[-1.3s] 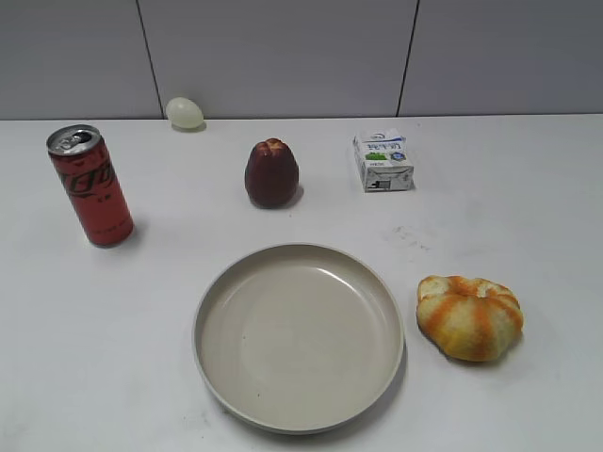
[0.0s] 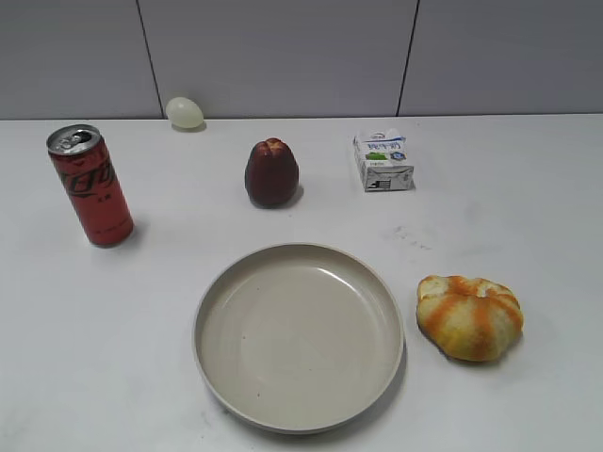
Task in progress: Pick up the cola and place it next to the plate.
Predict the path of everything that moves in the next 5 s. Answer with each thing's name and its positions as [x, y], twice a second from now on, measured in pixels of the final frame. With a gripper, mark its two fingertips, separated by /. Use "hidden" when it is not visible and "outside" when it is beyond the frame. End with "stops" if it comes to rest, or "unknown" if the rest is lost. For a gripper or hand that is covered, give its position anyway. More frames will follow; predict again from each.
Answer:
red cola can: [90, 186] [90, 186] [90, 186] [90, 186] [90, 186] [89, 190] [85, 199] [85, 213] [103, 244] [120, 274] [130, 293]
robot's left gripper: outside outside outside [20, 106]/[81, 117] [56, 133]/[111, 144] [61, 156]/[107, 165] [37, 135]/[86, 147] [56, 186]/[111, 202] [89, 258]/[141, 276] [89, 253]/[149, 273] outside/[50, 151]

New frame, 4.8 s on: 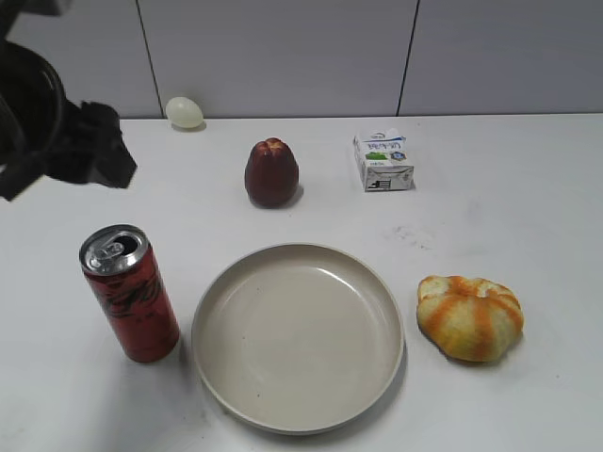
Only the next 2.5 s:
robot's left gripper: [52, 159]/[119, 177] outside outside outside stops

